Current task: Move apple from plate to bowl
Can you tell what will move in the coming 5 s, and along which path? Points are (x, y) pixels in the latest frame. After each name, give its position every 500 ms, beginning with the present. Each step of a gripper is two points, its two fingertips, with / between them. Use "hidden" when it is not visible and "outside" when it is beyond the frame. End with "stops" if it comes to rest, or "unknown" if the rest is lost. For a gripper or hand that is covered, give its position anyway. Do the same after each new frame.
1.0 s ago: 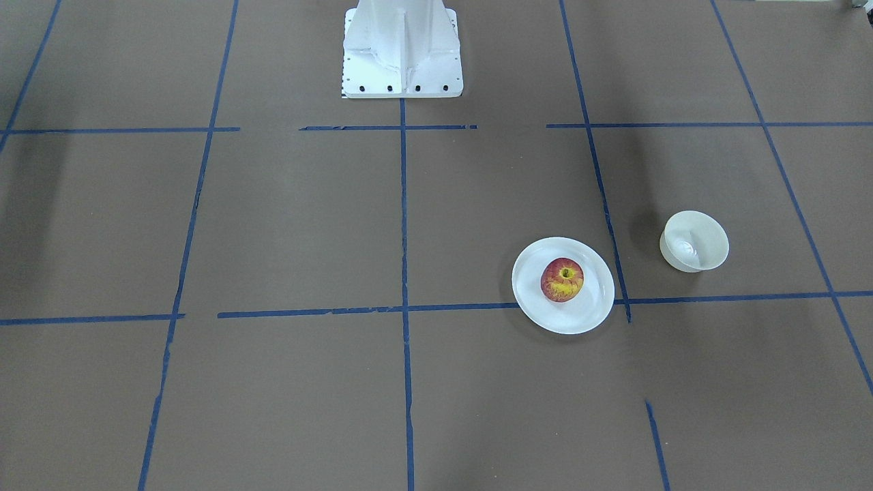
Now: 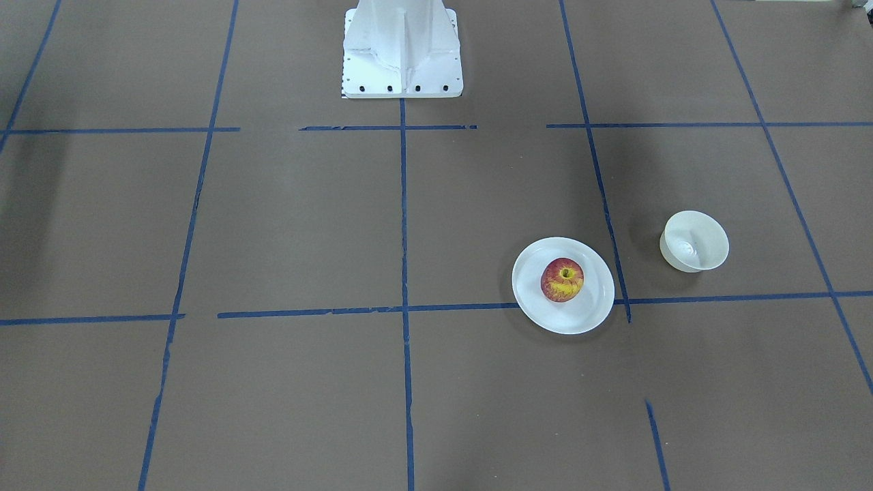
red and yellow apple: (562, 280) (562, 280) (562, 280) (562, 280) (562, 280) (562, 280) (567, 278) (593, 269) (643, 251) (692, 234) (706, 234)
robot's left gripper: outside (821, 234)/(764, 233) (692, 252)/(638, 256) (624, 267)/(575, 273) (593, 277)/(546, 283) (582, 281)/(536, 286) (579, 285)/(536, 290) (611, 269)/(573, 272) (678, 241)/(640, 241) (707, 239)/(671, 237) (719, 241)/(683, 240)

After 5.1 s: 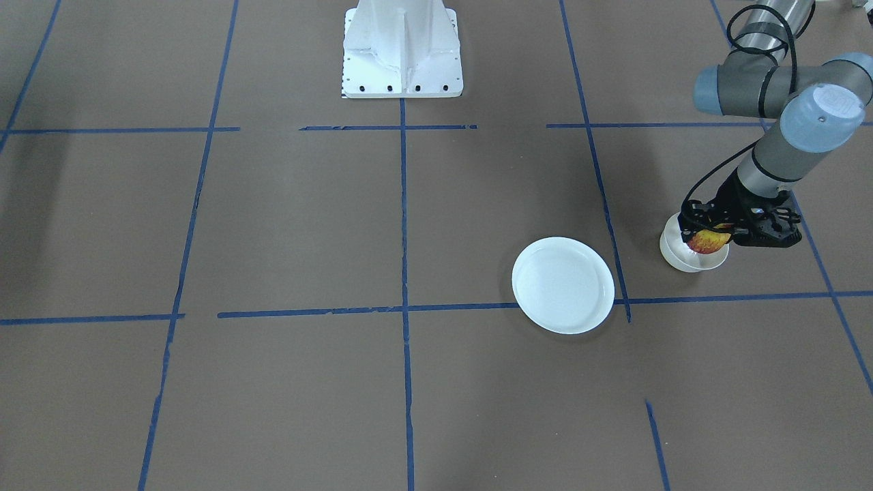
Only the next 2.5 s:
robot's left gripper: (721, 242)/(684, 240) (739, 244)/(691, 242) (795, 251)/(743, 247) outside/(857, 231) outside outside

